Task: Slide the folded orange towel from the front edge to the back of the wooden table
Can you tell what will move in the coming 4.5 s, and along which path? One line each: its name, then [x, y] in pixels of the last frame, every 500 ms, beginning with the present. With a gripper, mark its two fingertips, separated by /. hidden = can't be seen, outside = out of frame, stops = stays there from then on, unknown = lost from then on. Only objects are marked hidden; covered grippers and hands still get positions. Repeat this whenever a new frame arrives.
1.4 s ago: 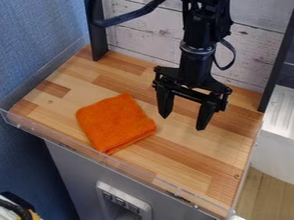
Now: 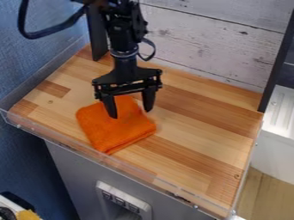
folded orange towel: [116, 123] [116, 123] [116, 123] [116, 123] [116, 118] [115, 107] [115, 96] [113, 86] [102, 81] [94, 78]
black robot gripper: [114, 118]/[148, 111] [109, 114]/[130, 109] [116, 115]/[124, 113] [121, 121]/[128, 120] [123, 122]/[129, 120] [121, 112]/[127, 111] [120, 102]/[125, 102] [116, 94]/[121, 94] [103, 88]/[108, 89] [95, 83]/[100, 84]

